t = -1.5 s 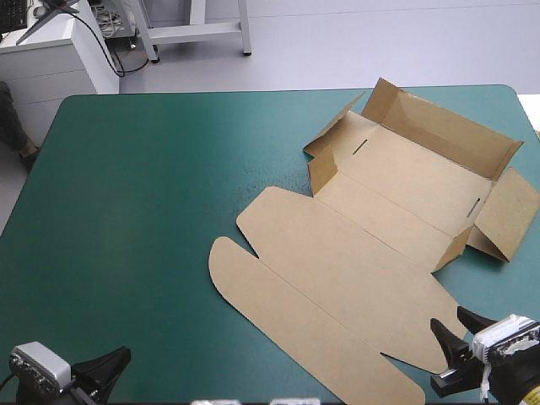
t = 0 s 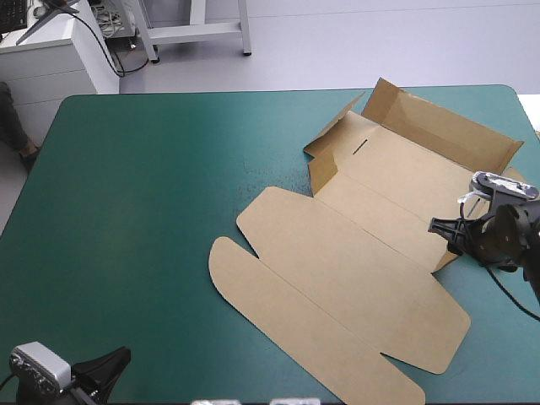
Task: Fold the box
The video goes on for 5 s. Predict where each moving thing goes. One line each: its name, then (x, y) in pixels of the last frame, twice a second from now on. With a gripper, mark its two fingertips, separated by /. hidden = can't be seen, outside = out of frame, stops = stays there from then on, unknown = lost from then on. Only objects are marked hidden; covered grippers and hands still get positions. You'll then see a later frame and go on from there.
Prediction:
brown cardboard box: (385, 231) (385, 231) (379, 233) (336, 228) (291, 251) (264, 289) (253, 287) stops
left gripper: (125, 348)/(129, 351) (125, 348)/(129, 351) (125, 348)/(129, 351) (125, 348)/(129, 351) (125, 348)/(129, 351) (125, 347)/(129, 351) (125, 347)/(129, 350) (125, 346)/(129, 349) (124, 342)/(128, 345) (123, 338)/(128, 341) (118, 334)/(131, 342)
right gripper: (451, 247)/(483, 250) (446, 247)/(467, 248) (446, 238)/(452, 238) (404, 194)/(408, 193) (333, 191)/(336, 187) (284, 214)/(285, 209) (271, 219)/(271, 211) (281, 206)/(282, 192) (338, 173)/(345, 160) (395, 140)/(408, 128) (439, 214)/(450, 206)

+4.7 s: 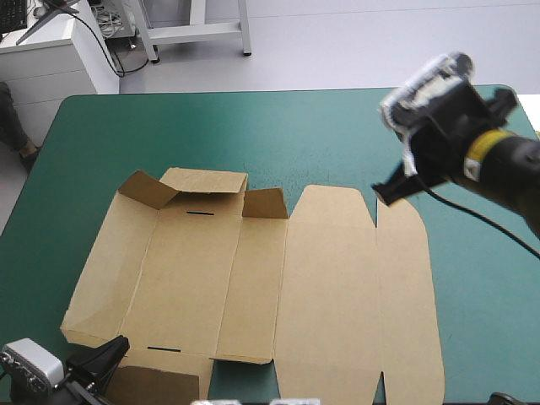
brown cardboard box: (252, 283) (252, 283) (252, 283) (252, 283) (252, 283) (252, 283) (252, 283) (252, 283) (252, 283) (253, 283) (246, 268)
left gripper: (122, 337)/(127, 340) (116, 332)/(134, 344) (110, 328)/(141, 347) (104, 307)/(140, 323) (96, 267)/(135, 275) (90, 244)/(128, 248) (76, 238)/(109, 245) (73, 252)/(103, 260) (84, 277)/(116, 281) (108, 290)/(121, 291) (110, 252)/(115, 253)
right gripper: (415, 128)/(430, 116) (440, 251)/(448, 244) (440, 330)/(445, 326) (438, 331)/(443, 327) (436, 332)/(441, 328) stops

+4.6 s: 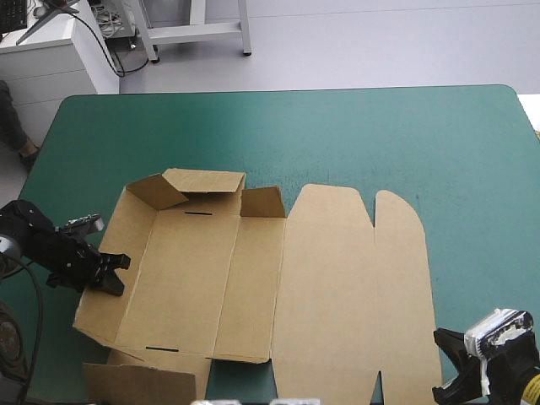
brown cardboard box: (253, 283) (252, 267) (283, 269) (300, 273) (302, 277) stops
left gripper: (115, 292)/(121, 293) (126, 237)/(131, 238) (205, 185)/(209, 187) (254, 174)/(256, 177) (260, 182)/(260, 186) (255, 187)/(256, 191) stops
right gripper: (435, 333)/(440, 330) (435, 333)/(440, 330) (435, 333)/(440, 330) (441, 327)/(446, 323) (445, 322)/(450, 318) (437, 325)/(460, 314) (442, 311)/(477, 298) (448, 248)/(488, 240) (451, 170)/(495, 166) (442, 132)/(482, 129) (415, 139)/(448, 135)

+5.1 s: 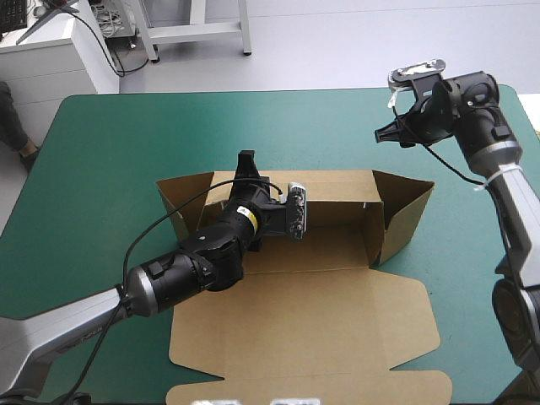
right gripper: (405, 144)/(437, 139) (399, 157)/(432, 151) (393, 174)/(424, 167) (386, 208)/(403, 204) (378, 242)/(382, 240) (369, 239)/(373, 236) (360, 236)/(364, 232) (352, 234)/(356, 230) (345, 236)/(350, 232) stops

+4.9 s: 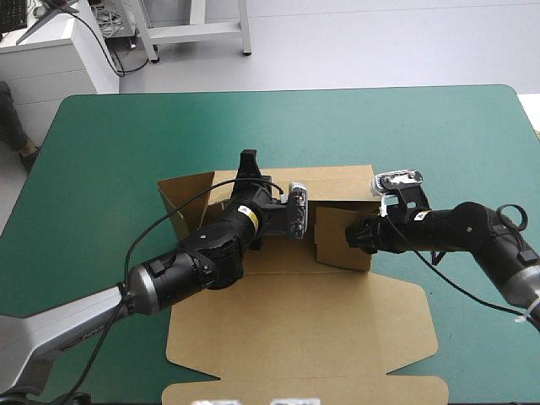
brown cardboard box: (294, 284) (294, 284) (294, 284) (294, 284) (295, 279) (296, 271) (298, 262) (306, 261) (313, 258) (317, 251) (319, 249)
left gripper: (256, 187)/(256, 192) (256, 187)/(256, 192) (256, 187)/(256, 192) (256, 187)/(256, 192) (263, 198)/(265, 202) (277, 217)/(280, 220) (290, 235)/(295, 238) (217, 166)/(222, 170) (153, 142)/(159, 146) (120, 191)/(125, 193) (93, 254)/(99, 255)
right gripper: (347, 234)/(351, 230) (343, 237)/(348, 233) (356, 226)/(373, 221) (363, 222)/(375, 219) (366, 215)/(372, 214) (370, 204)/(376, 204) (375, 193)/(381, 193) (377, 186)/(383, 186) (377, 179)/(383, 178) (375, 169)/(381, 168) (375, 165)/(381, 165)

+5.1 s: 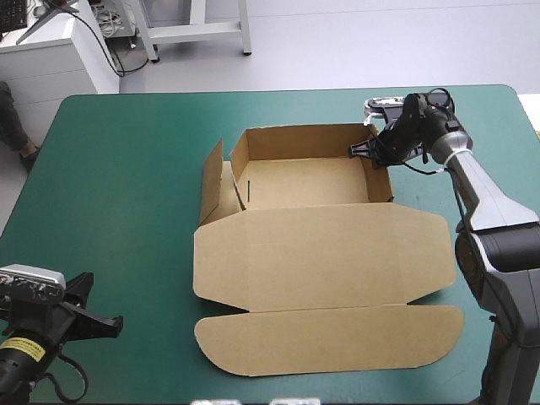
brown cardboard box: (319, 249) (316, 249) (314, 250) (317, 245) (336, 216) (346, 190) (344, 184) stops
left gripper: (86, 274)/(92, 275) (89, 278)/(94, 279) (91, 281)/(96, 283) (91, 281)/(96, 283) (91, 281)/(97, 283) (83, 276)/(109, 285) (87, 265)/(128, 278) (96, 204)/(143, 210) (99, 149)/(127, 152) (137, 136)/(154, 144) (184, 132)/(192, 148)
right gripper: (375, 165)/(381, 165) (383, 142)/(405, 137) (387, 133)/(420, 126) (374, 175)/(403, 170) (397, 148)/(408, 147) (421, 127)/(427, 126) stops

